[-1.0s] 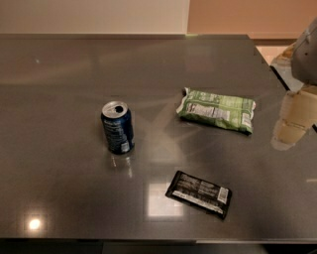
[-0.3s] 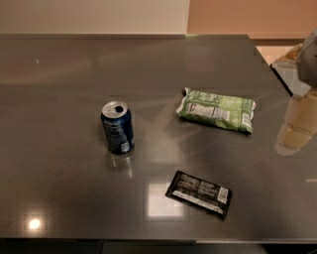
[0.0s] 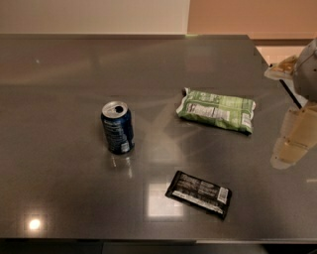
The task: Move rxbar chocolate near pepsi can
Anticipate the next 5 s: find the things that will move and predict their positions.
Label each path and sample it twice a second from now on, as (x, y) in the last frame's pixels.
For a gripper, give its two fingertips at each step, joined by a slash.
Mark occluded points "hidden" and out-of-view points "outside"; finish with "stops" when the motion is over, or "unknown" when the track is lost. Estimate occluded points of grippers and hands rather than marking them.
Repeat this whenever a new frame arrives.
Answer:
black chocolate bar: (199, 194) (199, 194) (199, 194) (199, 194) (199, 195) (199, 195) (199, 195) (200, 189) (201, 182) (188, 174) (171, 165)
robot gripper: (265, 74)/(276, 166) (238, 99)/(250, 192) (211, 123)/(223, 215) (199, 135)/(210, 227) (194, 148)/(202, 225) (192, 162)/(198, 216) (191, 176)/(194, 206) (191, 171)/(193, 194) (191, 165)/(193, 181) (176, 158)/(178, 167) (159, 150)/(160, 158)

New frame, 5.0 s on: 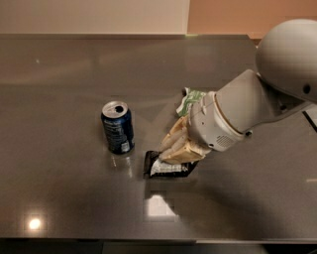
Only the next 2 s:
black chocolate bar: (171, 165) (158, 159) (151, 152) (154, 155) (157, 158)
robot gripper: (159, 150)/(160, 158) (147, 145)/(148, 152) (140, 138)/(141, 145) (142, 123)/(143, 159) (144, 108)/(145, 174)

